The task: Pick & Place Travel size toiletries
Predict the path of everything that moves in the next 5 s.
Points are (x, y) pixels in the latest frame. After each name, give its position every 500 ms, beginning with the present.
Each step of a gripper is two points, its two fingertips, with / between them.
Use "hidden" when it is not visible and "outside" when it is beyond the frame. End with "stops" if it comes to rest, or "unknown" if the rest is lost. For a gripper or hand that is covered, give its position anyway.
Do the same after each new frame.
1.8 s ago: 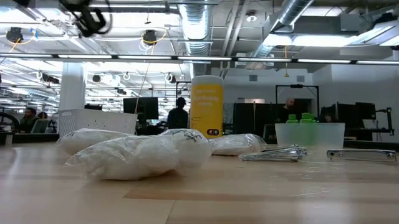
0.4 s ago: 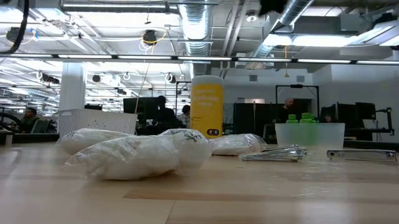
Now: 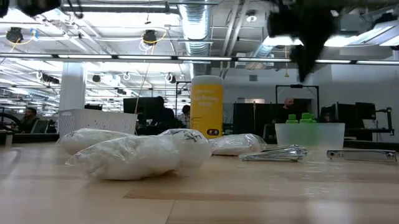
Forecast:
silver nail clipper: (362, 156) (362, 156) (362, 156) (357, 151) (349, 145) hidden hidden hidden hidden hidden hidden
robot's right gripper: (307, 74)/(302, 83) (361, 123)/(349, 130) (376, 146)/(362, 150) (377, 168)/(365, 166) (312, 109)/(312, 110) outside outside outside outside outside outside/(247, 2)

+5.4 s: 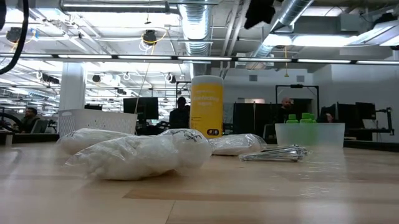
silver nail clipper: (282, 151) (282, 151) (282, 151) (284, 152) (255, 108) hidden hidden hidden hidden hidden hidden
robot's left gripper: outside outside outside (105, 13)/outside (126, 6)/outside outside outside outside outside outside outside
robot's right gripper: (247, 19)/(246, 28) (253, 75)/(252, 83) (293, 138)/(293, 141) (294, 159)/(295, 158) (272, 130)/(273, 130) (213, 17)/(213, 21) (210, 2)/(211, 6) (205, 3)/(206, 7) outside/(204, 3) outside/(204, 4) outside/(214, 13)

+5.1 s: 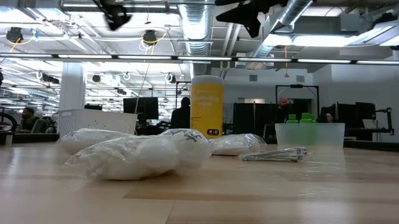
silver nail clipper: (274, 155) (274, 155) (274, 155) (274, 155) (274, 155) (274, 155) (274, 155) (274, 154) (258, 114) (216, 16) (204, 2)
robot's left gripper: outside outside outside outside (72, 7)/outside (120, 12)/outside (126, 15)/outside (128, 18)/outside (130, 15)/outside outside (191, 4)/outside
robot's right gripper: (216, 3)/(216, 18) (216, 16)/(217, 26) (218, 24)/(219, 32) (238, 51)/(241, 62) (270, 98)/(263, 105) (285, 112)/(271, 120) (292, 148)/(280, 152) (300, 175)/(295, 172) (307, 136)/(304, 137) (221, 23)/(221, 26) outside/(206, 0)

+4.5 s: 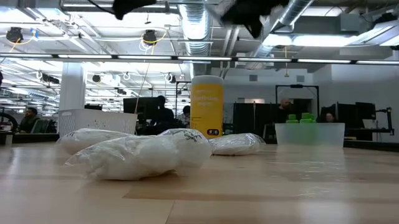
silver nail clipper: (216, 16) (204, 2) (204, 2) (205, 2) hidden hidden hidden hidden hidden hidden hidden
robot's left gripper: outside (191, 4)/outside outside outside outside outside outside outside outside outside (143, 32)/(141, 6)
robot's right gripper: (221, 23)/(221, 26) outside/(206, 0) outside outside outside (212, 3)/(212, 13) (215, 11)/(215, 21) (215, 11)/(215, 21) (215, 11)/(215, 22) (218, 15)/(219, 31) (227, 30)/(228, 44)

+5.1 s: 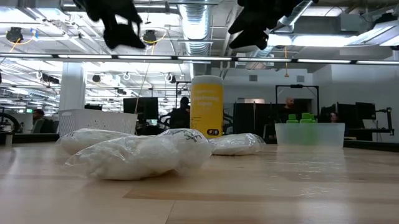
bag of cotton balls: (99, 142) (99, 142) (99, 142) (97, 142) (89, 140) (80, 142) (79, 142) (79, 142) (81, 143) (95, 144) (103, 144)
robot's left gripper: (146, 49)/(143, 26) (151, 85)/(143, 70) (163, 124)/(161, 116) (147, 143)/(146, 135) (136, 151)/(134, 149) (140, 139)/(140, 139) (134, 75)/(132, 68) (100, 107)/(84, 90) (88, 127)/(69, 111) (89, 151)/(71, 135) (92, 153)/(84, 144)
robot's right gripper: (229, 33)/(230, 47) (245, 41)/(245, 54) (246, 40)/(245, 53) (248, 40)/(247, 53) (248, 40)/(246, 53) (248, 41)/(246, 52) (248, 43)/(247, 52) (251, 43)/(250, 56) stops

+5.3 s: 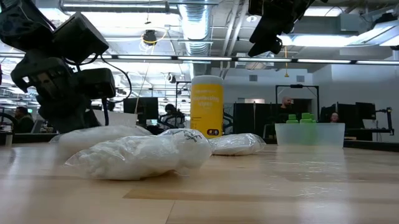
bag of cotton balls: (103, 142) (103, 144) (104, 144) (106, 144) (107, 144) (116, 142) (122, 132) (143, 100) (173, 56) (164, 39) (151, 52)
robot's left gripper: (89, 151)/(88, 151) (94, 150)/(94, 146) (102, 150)/(112, 126) (106, 145)/(125, 118) (120, 152)/(138, 124) (112, 148)/(118, 139) (114, 138)/(115, 138) (149, 78)/(149, 77) (158, 46)/(158, 45) (148, 26)/(148, 26) (141, 47)/(141, 47)

